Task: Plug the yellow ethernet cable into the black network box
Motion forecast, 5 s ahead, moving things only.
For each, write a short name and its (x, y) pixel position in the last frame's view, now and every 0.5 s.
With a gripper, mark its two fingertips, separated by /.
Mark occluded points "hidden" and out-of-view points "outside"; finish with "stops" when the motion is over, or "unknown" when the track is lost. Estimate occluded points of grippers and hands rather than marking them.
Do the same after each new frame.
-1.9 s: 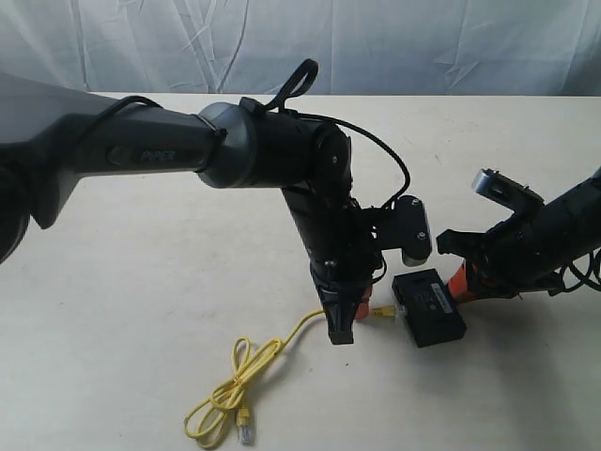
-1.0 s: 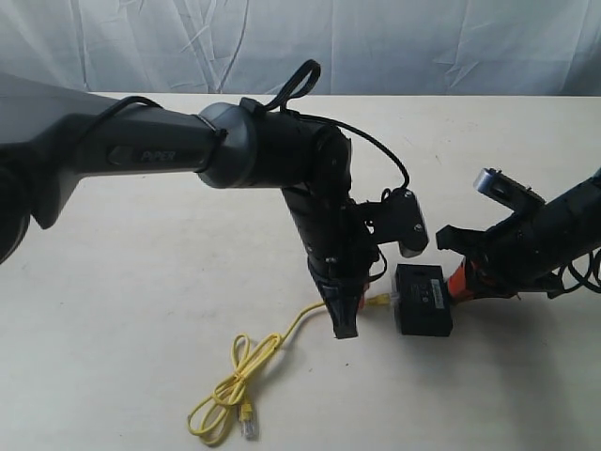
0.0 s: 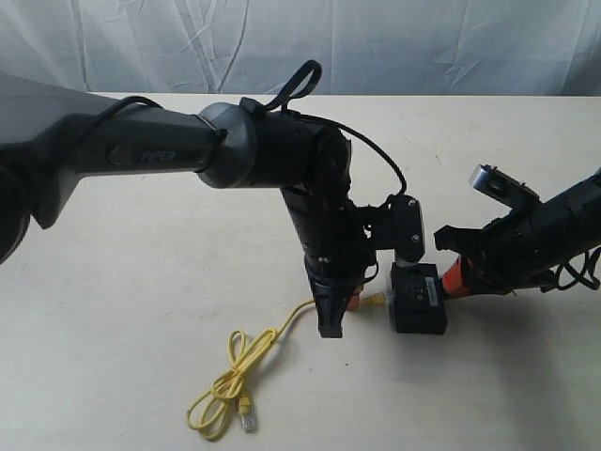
yellow ethernet cable: (254, 359) (253, 350) (249, 351) (245, 356) (242, 360) (241, 362) (242, 363) (247, 360) (251, 358) (252, 360) (246, 367)

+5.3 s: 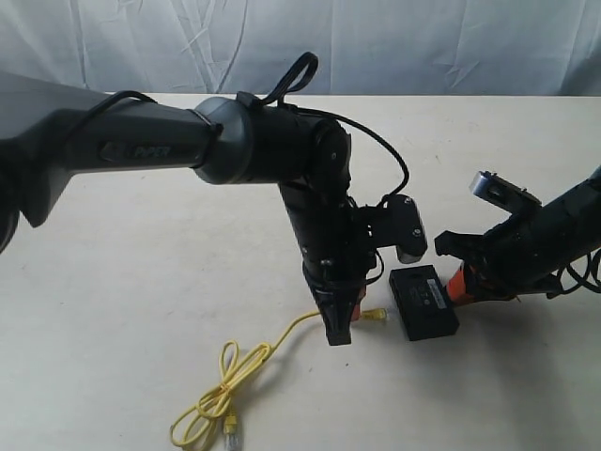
yellow ethernet cable: (242, 371) (246, 372) (247, 372) (247, 372) (248, 373) (255, 372) (255, 363) (253, 368) (253, 369) (251, 369) (252, 355)
robot's left gripper: (353, 322)/(353, 325) (361, 324)/(361, 326) (360, 324)/(360, 327) (360, 324)/(360, 327) (360, 324)/(361, 327) (372, 325)/(373, 328) (354, 304)/(355, 307) (357, 315)/(358, 318) (362, 318)/(362, 321) (361, 320)/(361, 323) (347, 294)/(347, 297)

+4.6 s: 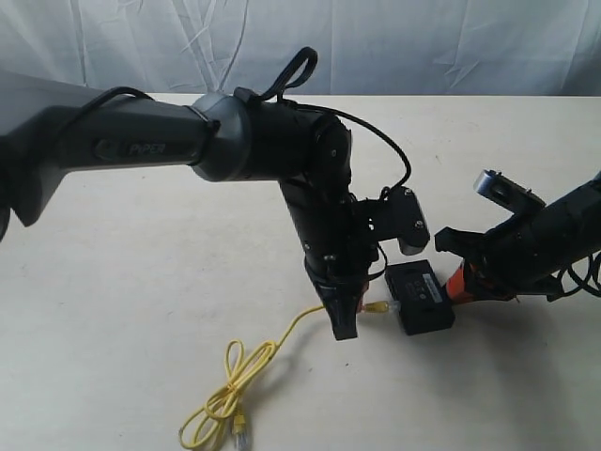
yellow ethernet cable: (251, 369) (252, 351) (257, 356) (257, 356) (257, 357) (258, 356) (260, 355) (259, 354) (256, 354) (255, 350) (254, 347)
robot's left gripper: (355, 314)/(355, 317) (347, 291)/(347, 294) (357, 299)/(357, 302) (357, 299)/(358, 301) (356, 298)/(356, 301) (359, 298)/(360, 301) (363, 302)/(363, 305) (355, 293)/(356, 296) (352, 293)/(353, 295) (345, 284)/(346, 286) (342, 278)/(343, 280)
robot's right gripper: (442, 299)/(442, 299) (442, 299)/(442, 299) (442, 296)/(442, 296) (439, 286)/(439, 286) (437, 283)/(437, 283) (438, 282)/(438, 282) (429, 282)/(429, 282) (449, 274)/(449, 274) (447, 274)/(466, 283) (439, 283)/(458, 294) (430, 292)/(449, 300)

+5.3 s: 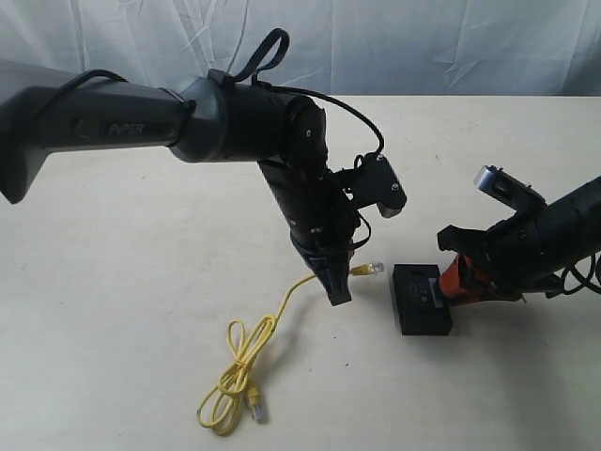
yellow ethernet cable: (254, 347) (254, 347) (249, 353) (250, 359) stops
robot's left gripper: (344, 278)/(345, 281) (342, 278)/(343, 280) (339, 287)/(340, 290) (341, 303)/(341, 305) (349, 300)/(349, 302) stops
robot's right gripper: (433, 293)/(449, 300) (432, 303)/(436, 305) (433, 303)/(437, 305) (432, 301)/(435, 302) stops

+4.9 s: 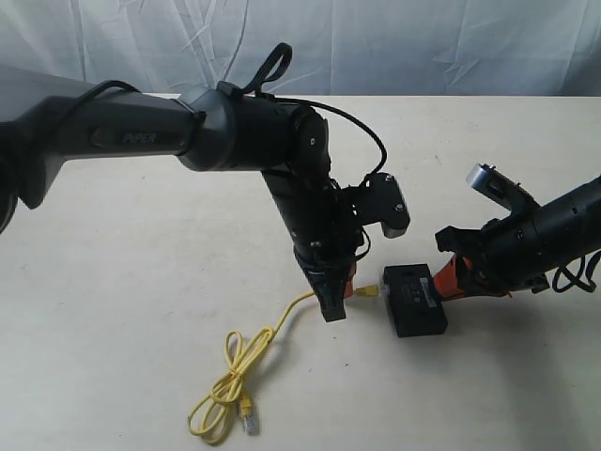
yellow ethernet cable: (253, 357) (239, 362) (235, 366) (242, 363) (249, 362) (249, 362) (245, 365) (242, 367) (242, 367) (243, 367) (248, 365)
robot's left gripper: (349, 298)/(350, 301) (330, 298)/(331, 300) (330, 303)/(330, 305) (337, 299)/(338, 301) (344, 299)/(345, 302) (344, 300)/(345, 302) (336, 306)/(337, 308) (336, 306)/(336, 308) (336, 306)/(336, 308) (337, 306)/(337, 308) (343, 307)/(344, 309)
robot's right gripper: (431, 300)/(434, 301) (431, 297)/(434, 298) (432, 288)/(432, 288) (431, 288)/(431, 288) (431, 288)/(431, 288) (431, 288)/(431, 288) (441, 283)/(460, 286) (431, 276)/(449, 280) (426, 287)/(444, 292) (427, 289)/(435, 292) (429, 290)/(430, 290)

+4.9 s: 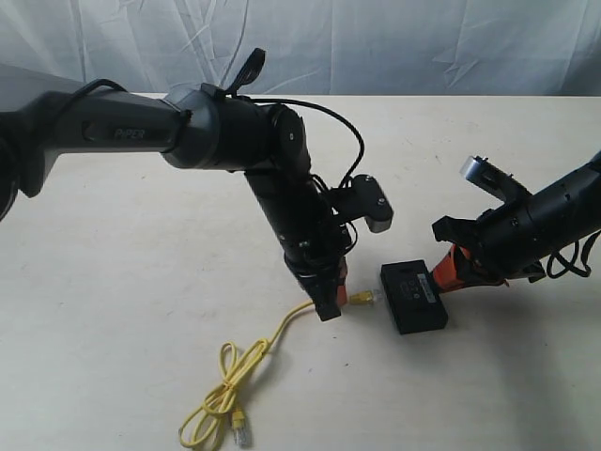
yellow ethernet cable: (245, 367) (252, 361) (252, 359) (253, 358) (253, 357) (253, 357) (251, 360) (252, 360) (255, 358) stops
robot's left gripper: (341, 307)/(341, 309) (347, 301)/(348, 303) (346, 298)/(347, 300) (343, 299)/(343, 302) (346, 297)/(346, 299) (346, 297)/(346, 299) (344, 300)/(345, 303) (347, 302)/(347, 304) (348, 297)/(348, 299) (356, 297)/(356, 299) (353, 298)/(354, 301)

